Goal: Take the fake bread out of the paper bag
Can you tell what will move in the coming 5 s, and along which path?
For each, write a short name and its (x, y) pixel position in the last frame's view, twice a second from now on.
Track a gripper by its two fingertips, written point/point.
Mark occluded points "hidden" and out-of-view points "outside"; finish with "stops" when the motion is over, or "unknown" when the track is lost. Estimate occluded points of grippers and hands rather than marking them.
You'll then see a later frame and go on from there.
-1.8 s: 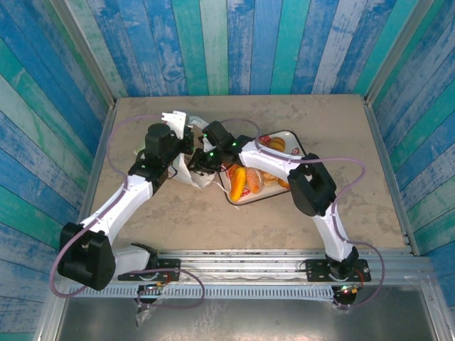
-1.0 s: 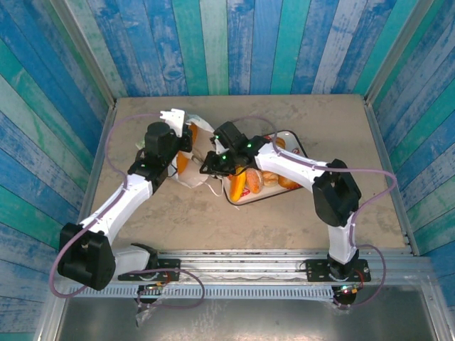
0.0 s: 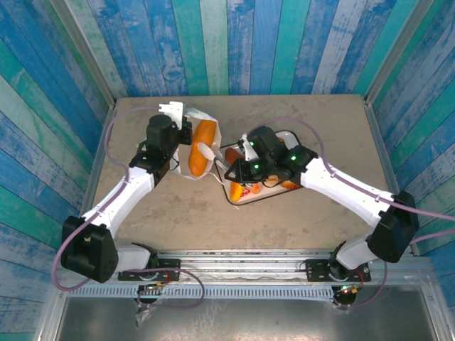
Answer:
long orange-brown bread loaf: (202, 148) (215, 147) (247, 142) (266, 143) (273, 149) (272, 154) (273, 155) (276, 158) stops
metal tongs with white tips: (221, 163) (234, 166) (262, 165) (277, 164) (283, 168) (284, 172) (284, 171) (287, 175) (289, 175) (291, 175) (294, 176)
robot's right gripper: (226, 176)/(233, 176) (240, 181)/(246, 181) (263, 179)/(269, 181) (279, 174)/(284, 179) (279, 179)/(284, 184) (281, 180)/(286, 185) (281, 180)/(287, 186) (285, 184)/(291, 190) (288, 189)/(295, 195) (289, 184)/(295, 188) (292, 186)/(297, 189)

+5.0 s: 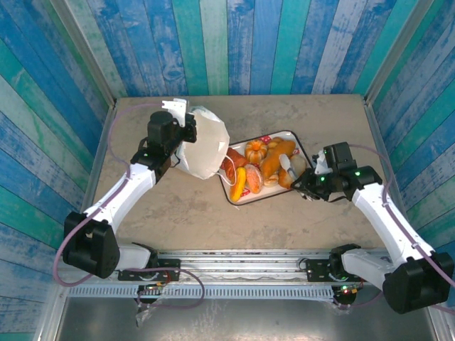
long orange-brown bread loaf: (277, 159) (269, 153) stops
white paper bag: (190, 143) (190, 143) (190, 143) (199, 123) (197, 118) (188, 124) stops
metal tongs with white tips: (294, 176) (303, 177) (306, 174) (318, 165) (325, 162) (329, 161) (330, 160) (331, 157) (329, 161) (331, 163) (334, 163)
robot's left gripper: (193, 115)/(193, 115) (193, 115)/(193, 115) (193, 115)/(193, 115) (187, 98)/(187, 98) (161, 92)/(161, 92) (155, 93)/(155, 93) (157, 104)/(157, 104) (157, 104)/(161, 96) (150, 111)/(160, 92) (139, 107)/(152, 90) (111, 122)/(130, 107)
robot's right gripper: (292, 186)/(297, 189) (300, 187)/(307, 191) (302, 183)/(309, 187) (315, 174)/(322, 178) (322, 173)/(330, 176) (324, 173)/(333, 176) (325, 169)/(335, 172) (327, 166)/(336, 168) (326, 171)/(336, 173) (326, 175)/(340, 178) (324, 177)/(349, 183)

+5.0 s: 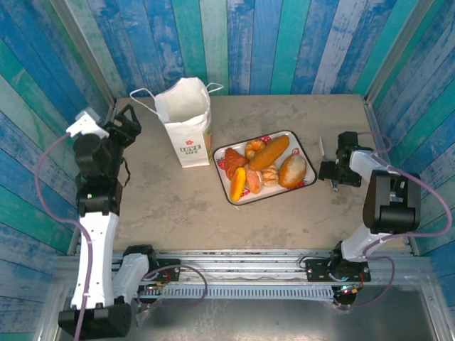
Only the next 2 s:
robot's left gripper: (112, 122)/(130, 107) (115, 162)/(133, 147) (130, 165)/(152, 157) (140, 160)/(164, 158) (143, 149)/(166, 148)
robot's right gripper: (324, 177)/(349, 183) (339, 165)/(366, 175) (344, 168)/(370, 180) (343, 166)/(370, 176) (333, 162)/(359, 170)

